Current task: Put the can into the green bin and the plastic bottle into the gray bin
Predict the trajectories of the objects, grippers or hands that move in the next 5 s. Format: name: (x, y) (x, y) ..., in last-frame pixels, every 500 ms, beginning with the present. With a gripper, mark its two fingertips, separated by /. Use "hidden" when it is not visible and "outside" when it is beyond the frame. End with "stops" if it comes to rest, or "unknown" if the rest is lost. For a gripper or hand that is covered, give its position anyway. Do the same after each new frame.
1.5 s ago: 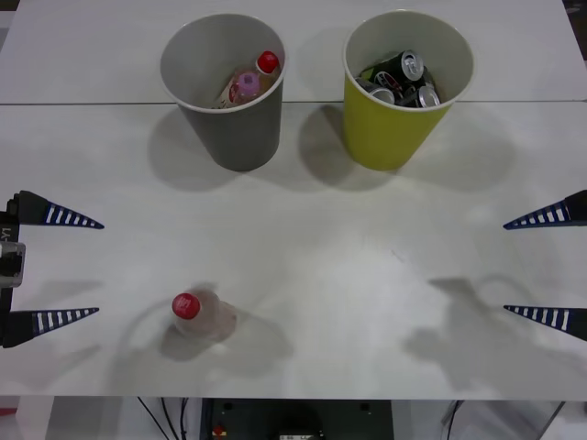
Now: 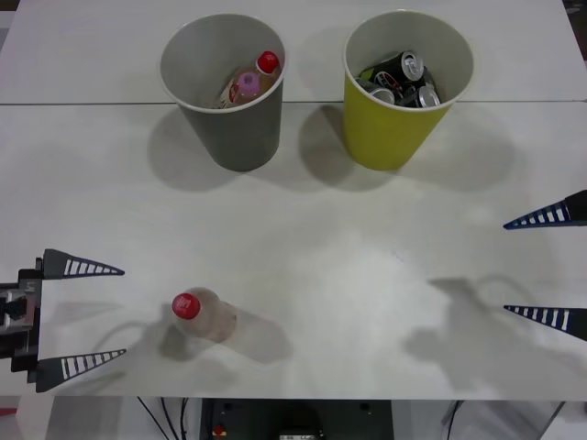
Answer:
clear plastic bottle with red cap: (205, 315) (205, 315) (205, 315) (205, 315) (205, 315) (206, 313) (206, 307) (197, 294) (156, 268) (102, 221) (98, 152)
robot's left gripper: (121, 350)/(119, 278) (148, 350)/(142, 281) (180, 346)/(168, 281) (210, 340)/(195, 277) (232, 335)/(215, 273) (236, 322)/(226, 288) (233, 310)/(229, 295) (219, 298)/(215, 284) (177, 275)/(174, 262) (126, 232)/(123, 222) (113, 171)/(107, 161)

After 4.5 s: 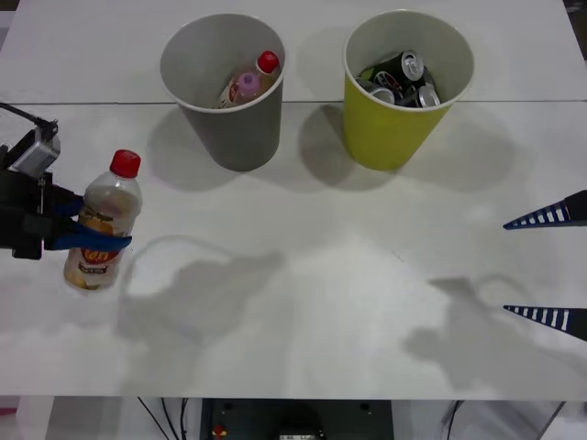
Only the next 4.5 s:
clear plastic bottle with red cap: (103, 225) (99, 156) (94, 87) (137, 37) (176, 17) (206, 26) (206, 71) (198, 78) stops
robot's left gripper: (128, 236)/(125, 225) (113, 174)/(107, 164) (122, 100)/(114, 90) (167, 32)/(157, 24) outside (226, 1)/outside (230, 16)/outside (150, 70)/(122, 35) (97, 146)/(84, 91) (70, 215)/(70, 146)

